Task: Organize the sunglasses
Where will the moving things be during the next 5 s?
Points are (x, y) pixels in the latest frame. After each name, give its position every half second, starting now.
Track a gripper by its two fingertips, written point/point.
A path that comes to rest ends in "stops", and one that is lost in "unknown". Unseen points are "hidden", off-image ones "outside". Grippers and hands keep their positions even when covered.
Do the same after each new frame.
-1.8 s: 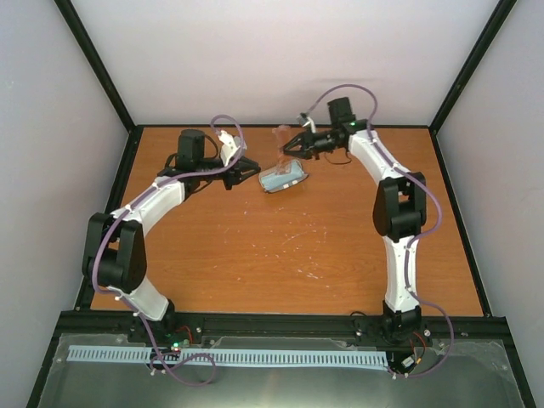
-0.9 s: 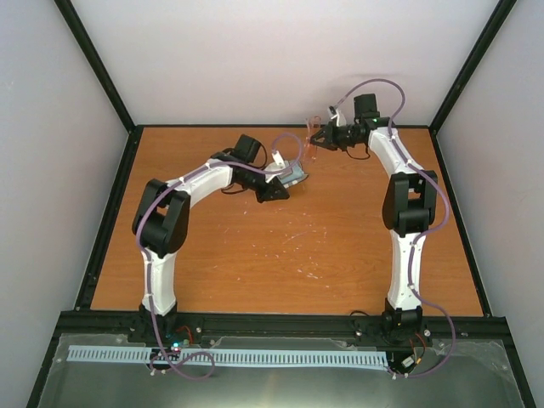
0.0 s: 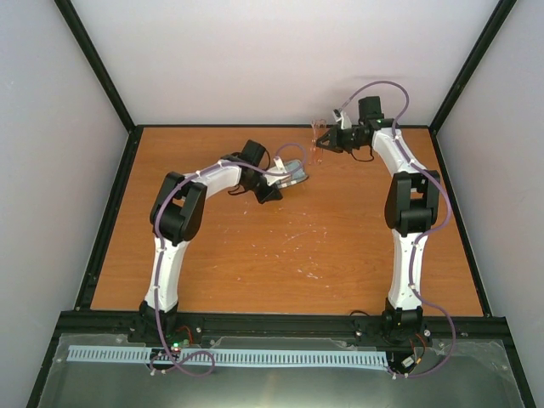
pink translucent sunglasses: (317, 142) (317, 145) (305, 152) (293, 159) (290, 162) (289, 168) (292, 169) (296, 169) stops
plaid glasses case with blue lining: (283, 176) (284, 170) (284, 170) (285, 170) (285, 170) (287, 170) (290, 170) (293, 170) stops
robot's left gripper: (279, 196)/(280, 197) (268, 175)/(269, 177) (268, 175)/(269, 178) (265, 166)/(267, 169) (267, 164)/(269, 167) (269, 154)/(271, 157) (271, 154)/(273, 157) (271, 154)/(273, 157) (274, 153)/(276, 157) (278, 155)/(280, 158) (283, 157)/(285, 160)
robot's right gripper: (316, 144)/(317, 144) (315, 147)/(316, 148) (294, 158)/(295, 158) (288, 164)/(289, 164) (287, 163)/(288, 163) (287, 169)/(288, 169) (292, 170)/(293, 171) (293, 169)/(297, 172) (295, 167)/(301, 172) (298, 166)/(303, 171) (303, 162)/(307, 166)

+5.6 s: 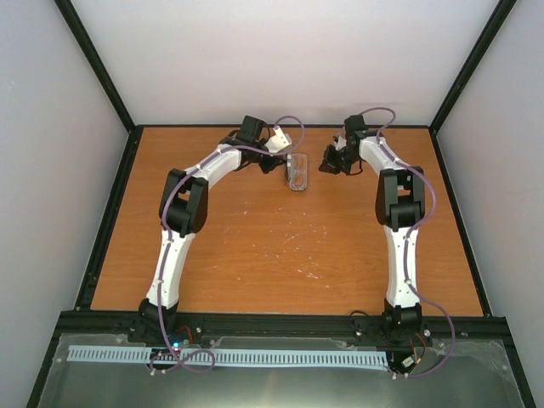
plaid glasses case with blue lining: (297, 172) (296, 172) (291, 171) (286, 170) (286, 169) (287, 169) (290, 170) (293, 170) (282, 174) stops
robot's left gripper: (283, 159)/(285, 163) (283, 160)/(285, 163) (290, 160)/(292, 163) (280, 148)/(282, 151) (259, 157)/(261, 160) (267, 169)/(270, 171) (275, 169)/(277, 171) (279, 167)/(282, 170) (296, 170)/(298, 173) (270, 141)/(284, 157) (211, 183)/(235, 193)
robot's right gripper: (319, 170)/(320, 170) (308, 176)/(309, 176) (306, 176)/(306, 176) (306, 177)/(307, 177) (307, 173)/(307, 174) (302, 170)/(303, 171) (299, 174)/(299, 174) (299, 174)/(299, 174) (290, 179)/(291, 179) (312, 190)/(318, 192) (342, 194)/(354, 198)

